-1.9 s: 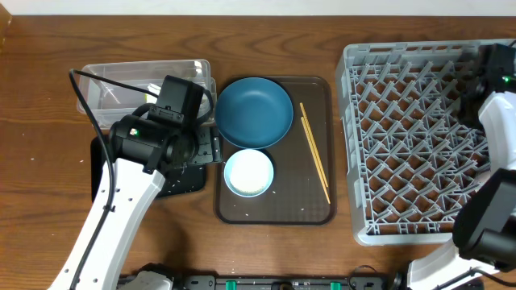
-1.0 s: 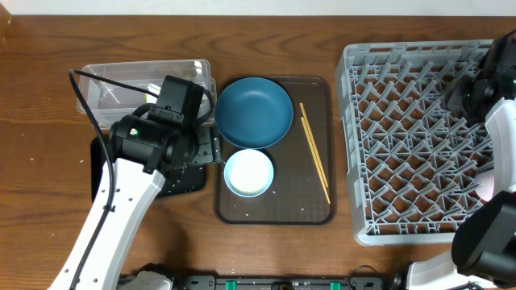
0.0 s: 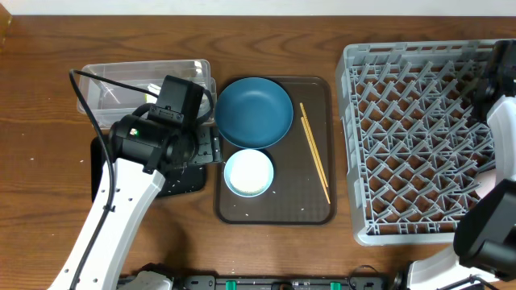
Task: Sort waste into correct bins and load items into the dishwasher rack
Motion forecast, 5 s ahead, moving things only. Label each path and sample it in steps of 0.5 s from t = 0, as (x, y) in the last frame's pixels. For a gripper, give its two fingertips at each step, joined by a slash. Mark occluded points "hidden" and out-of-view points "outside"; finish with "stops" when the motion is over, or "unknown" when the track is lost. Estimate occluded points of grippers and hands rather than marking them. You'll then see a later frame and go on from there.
robot's left gripper: (178, 149)/(214, 146) (178, 149)/(214, 146) (178, 149)/(214, 146) (178, 149)/(214, 146) (178, 149)/(214, 146) (178, 149)/(214, 146) (178, 149)/(214, 146) (178, 149)/(214, 146) (178, 149)/(214, 147) (190, 153)/(225, 153) (237, 164)/(268, 172)
robot's right gripper: outside outside (465, 108)/(466, 109) (475, 120)/(475, 120) (491, 138)/(491, 138) (503, 125)/(504, 126) (476, 113)/(477, 114) (450, 117)/(463, 122) (376, 128)/(391, 131) (380, 142)/(408, 144) (376, 142)/(414, 146)

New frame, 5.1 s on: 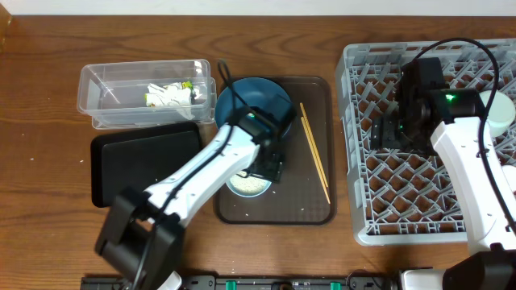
small light blue bowl: (248, 172) (248, 172) (248, 172) (248, 172) (248, 172) (248, 172) hidden (175, 155) (162, 151) (175, 150) (179, 145)
white rice: (248, 174) (248, 174) (248, 174) (248, 174) (248, 174) (248, 174) hidden (175, 158) (158, 158) (167, 167) (170, 169)
robot's left gripper: (241, 165)/(271, 174) (257, 170)/(286, 180) (263, 168)/(290, 178) (259, 176)/(284, 185) (265, 179)/(278, 183) (270, 182)/(271, 182) (262, 178)/(263, 178) (201, 149)/(202, 148) (174, 140)/(174, 140) (180, 137)/(180, 137) (180, 131)/(180, 131)

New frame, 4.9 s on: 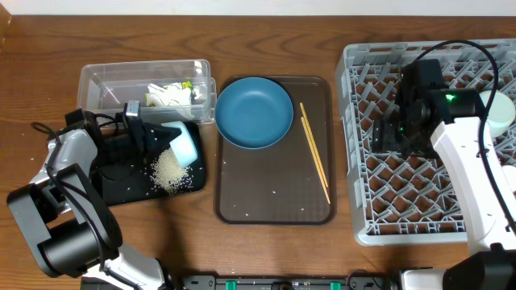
small light blue bowl: (178, 145) (181, 142) (171, 139) (169, 139) (168, 139) (168, 139) (169, 142) (172, 143) (176, 150) (211, 163) (246, 176)
robot's left gripper: (180, 132)/(180, 132) (178, 126)/(178, 126) (164, 124)/(164, 123) (163, 123)/(162, 123) (161, 123)/(161, 123) (162, 124)/(161, 123) (163, 127)/(163, 127) (168, 128)/(167, 128) (188, 140)/(189, 139) (247, 174)/(248, 174) (284, 190)/(287, 190)

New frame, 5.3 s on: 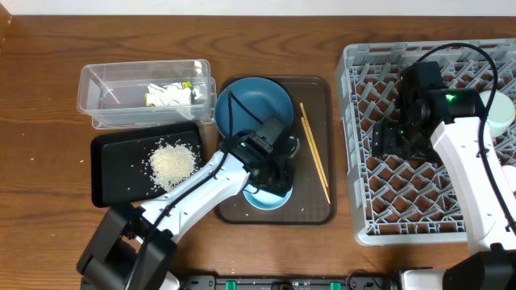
small light blue bowl: (267, 184) (267, 184) (267, 184) (265, 186) (264, 186) (267, 182) (274, 169) (315, 120) hidden (502, 53) (495, 74)
robot's left gripper: (278, 182)/(291, 186) (184, 163)/(207, 161) (151, 174)/(178, 167) stops
robot's right gripper: (377, 151)/(416, 155) (354, 137)/(390, 138) (282, 158)/(305, 150) (282, 186)/(284, 185) (285, 176)/(289, 175) (287, 174)/(290, 173) (288, 173)/(288, 173) (324, 132)/(324, 132) (461, 65)/(461, 65) outside (507, 84)/(507, 84)

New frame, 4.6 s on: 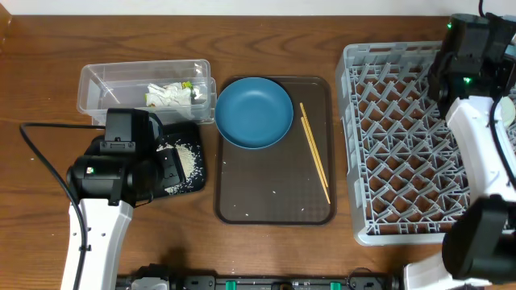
small light blue bowl: (502, 53) (493, 79) hidden hidden hidden (450, 86) (450, 86) hidden hidden hidden (450, 86)
dark blue plate: (254, 113) (254, 113) (254, 113) (254, 113) (254, 113) (254, 117) (271, 117) (361, 79) (451, 41) (446, 52) (420, 72)
robot's right gripper: outside (503, 85)/(503, 85) (471, 85)/(471, 85) (434, 103)/(435, 103) (377, 92)/(386, 92) (295, 115)/(306, 114) (288, 127)/(288, 127) (336, 82)/(336, 82) (482, 54)/(482, 54) (466, 72)/(466, 72) (429, 78)/(429, 78)

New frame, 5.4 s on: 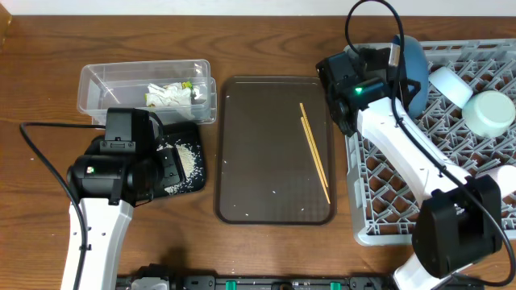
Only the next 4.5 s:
dark blue plate: (408, 77) (386, 83) (368, 91) stops
robot's right gripper: (411, 88)/(414, 88) (382, 96)/(401, 96) (385, 98)/(405, 99) (381, 100)/(402, 101) (338, 114)/(359, 114) (295, 149)/(313, 145) (296, 153)/(314, 150) (297, 157)/(314, 153) (297, 158)/(312, 154) (301, 162)/(309, 160)

